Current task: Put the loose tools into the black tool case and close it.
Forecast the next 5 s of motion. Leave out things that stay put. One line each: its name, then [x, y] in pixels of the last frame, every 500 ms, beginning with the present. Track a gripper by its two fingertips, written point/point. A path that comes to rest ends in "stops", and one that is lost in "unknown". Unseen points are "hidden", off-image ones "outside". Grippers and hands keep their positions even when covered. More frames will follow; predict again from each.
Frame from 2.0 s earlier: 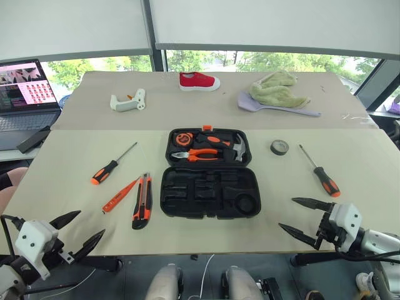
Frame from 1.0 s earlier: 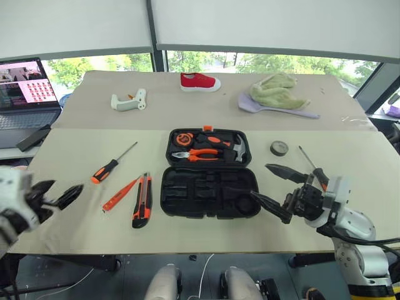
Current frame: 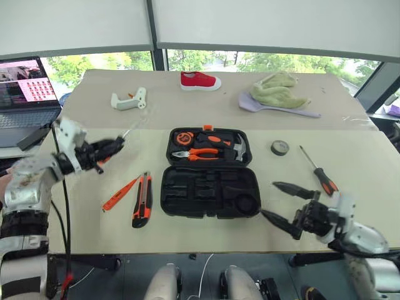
black and orange screwdriver: [118, 143] [175, 165] [200, 173] [202, 171] [203, 171] [204, 172] [205, 173] [202, 174] stops
black and orange screwdriver: [321, 172] [321, 172] [321, 172] [321, 172] [321, 172] [321, 172] [321, 172] [321, 172] [321, 172] [307, 168] [271, 160]
left gripper: [123, 138]/[124, 145] [174, 162]/[174, 168] [197, 171]/[197, 176] [200, 169]/[200, 174] [203, 169]/[203, 174] [207, 170]/[207, 174] [212, 169]/[211, 176] [154, 184]/[159, 204] [150, 178]/[158, 208] [161, 174]/[170, 204] [155, 183]/[165, 210]
right gripper: [272, 182]/[260, 209] [279, 175]/[267, 202] [278, 176]/[266, 203] [273, 180]/[261, 206] [272, 180]/[260, 205] [273, 182]/[260, 205] [281, 180]/[266, 201] [361, 219]/[333, 228] [356, 197]/[332, 204] [317, 174]/[305, 182] [280, 160]/[277, 171]

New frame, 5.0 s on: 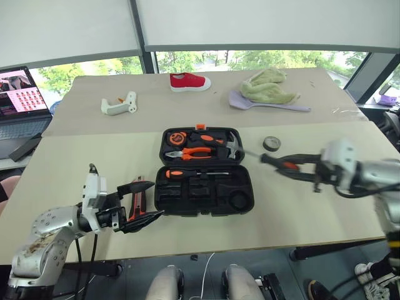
black and orange screwdriver: [269, 159] [220, 180] [220, 178] [213, 181] [214, 181] [213, 182] [214, 183] stops
orange voltage tester pen: [120, 196] [120, 196] [120, 196] [120, 196] [120, 196] [120, 196] [120, 196] [120, 196] [116, 196] [114, 168] [167, 182]
left gripper: [155, 183]/[164, 211] [144, 184]/[158, 210] [144, 189]/[158, 216] [141, 188]/[156, 214] [142, 186]/[157, 212] [141, 186]/[157, 210] [84, 195]/[107, 212] [64, 207]/[88, 219] [106, 191]/[118, 200] [109, 170]/[113, 176] [160, 182]/[162, 189]
right gripper: [277, 159]/[276, 170] [237, 173]/[237, 186] [235, 170]/[236, 183] [228, 158]/[226, 171] [208, 174]/[209, 180] [202, 176]/[203, 181] [250, 167]/[244, 183] [274, 180]/[267, 208] [255, 173]/[249, 205] [257, 182]/[253, 215] [266, 188]/[259, 220]

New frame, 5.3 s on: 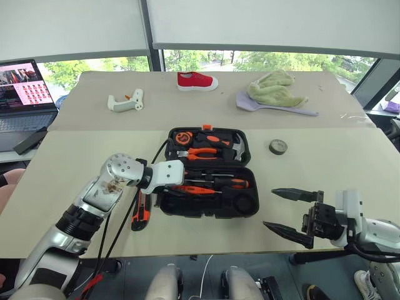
orange and black utility knife: [143, 201] [143, 201] [143, 201] [143, 201] [143, 201] [143, 201] [143, 201] [143, 201] [143, 201] [142, 198] [131, 191]
left gripper: [188, 189]/[188, 196] [183, 184]/[184, 192] [183, 182]/[184, 193] [190, 169]/[189, 189] [193, 176]/[192, 187] [191, 180]/[192, 186] [166, 173]/[173, 188] [82, 211]/[103, 222] [114, 201]/[137, 212] [134, 196]/[152, 200] [129, 188]/[140, 196]
right gripper: [271, 191]/[262, 222] [271, 188]/[262, 219] [270, 189]/[261, 220] [268, 190]/[260, 221] [267, 193]/[260, 223] [269, 193]/[260, 223] [276, 185]/[264, 214] [280, 188]/[272, 218] [271, 185]/[265, 217] [266, 181]/[260, 212] [267, 185]/[261, 215]

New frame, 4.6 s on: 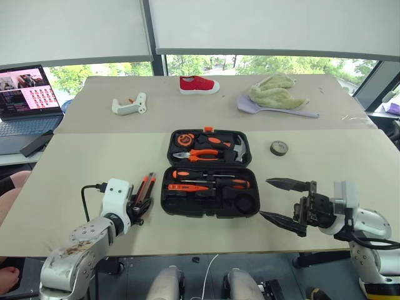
orange and black utility knife: [142, 197] [129, 189] [196, 189] [198, 199] [202, 200] [201, 201] [202, 202] [201, 203] stops
left gripper: [136, 196]/[152, 199] [127, 186]/[138, 196] [191, 181]/[191, 198] [193, 193]/[193, 208] [197, 192]/[197, 207] [204, 177]/[204, 196] [208, 191]/[207, 198] [208, 196]/[207, 200] [165, 172]/[172, 189] [144, 165]/[156, 188] [147, 162]/[160, 183]
right gripper: [266, 181]/[259, 211] [267, 186]/[261, 216] [283, 194]/[274, 224] [285, 201]/[274, 231] [282, 197]/[272, 227] [281, 195]/[270, 224] [278, 192]/[267, 221] [277, 190]/[266, 219] [330, 199]/[307, 214] [335, 191]/[310, 201] [303, 162]/[285, 175]

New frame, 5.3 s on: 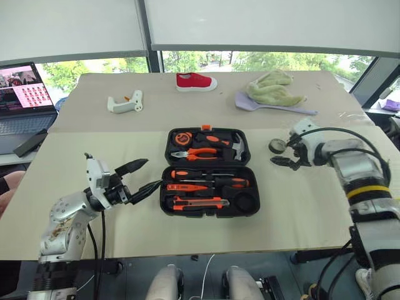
roll of black tape: [279, 148] [278, 147] [275, 144] [261, 163] [248, 198] [253, 200] [251, 202] [251, 202] [251, 202] [251, 202] [252, 206]
left gripper: [149, 159]/[162, 180] [153, 157]/[167, 177] [152, 159]/[166, 181] [151, 175]/[161, 201] [153, 192]/[159, 222] [152, 188]/[159, 218] [148, 177]/[159, 203] [153, 180]/[162, 208] [152, 170]/[161, 191] [158, 158]/[164, 166] [172, 167]/[173, 172]
right gripper: [284, 144]/[270, 159] [275, 145]/[263, 158] [270, 145]/[262, 152] [257, 167]/[252, 172] [245, 201]/[240, 208] [251, 199]/[248, 211] [251, 186]/[247, 201] [242, 193]/[239, 201] [247, 181]/[246, 184] [259, 160]/[258, 164] [252, 167]/[252, 172]

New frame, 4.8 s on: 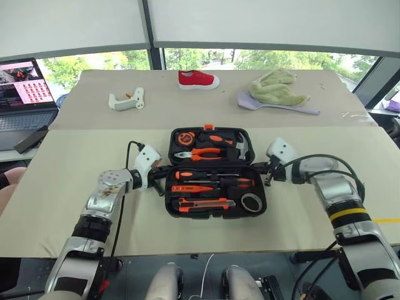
black and orange screwdriver: [206, 175] [207, 181] [206, 186] [206, 187] [206, 187] [206, 187] [206, 189] [206, 190] [205, 191] [205, 193] [205, 195]
black and orange screwdriver: [221, 182] [222, 189] [223, 196] [223, 197] [222, 196] [222, 196] [222, 198] [223, 199] [223, 200] stops
orange voltage tester pen: [194, 189] [194, 195] [194, 201] [194, 202] [193, 202] [193, 202] [193, 205] [193, 206] [193, 207] [193, 210] [194, 213]
orange and black utility knife: [204, 204] [204, 212] [204, 219] [204, 220] [203, 220] [203, 220] [203, 224] [203, 224] [204, 226] [205, 228] [206, 231]
roll of black tape: [251, 202] [253, 211] [254, 218] [254, 220] [254, 219] [254, 219] [255, 222] [255, 223] stops
black tool case: [214, 174] [215, 180] [215, 186] [215, 187] [215, 187] [214, 186] [214, 188] [214, 189] [214, 190] [214, 192] [214, 194]
left gripper: [174, 167]/[174, 171] [165, 164]/[170, 169] [153, 158]/[165, 166] [156, 151]/[169, 160] [164, 148]/[171, 158] [170, 146]/[173, 158] [174, 144]/[173, 151] [173, 141]/[173, 154] [173, 141]/[173, 154] [173, 143]/[174, 151] [173, 144]/[174, 149]
right gripper: [250, 165]/[250, 169] [254, 165]/[254, 169] [257, 162]/[257, 165] [250, 156]/[250, 159] [249, 150]/[249, 153] [249, 146]/[249, 149] [250, 146]/[251, 149] [251, 147]/[251, 150] [249, 147]/[250, 150] [247, 147]/[247, 150] [244, 147]/[245, 151]

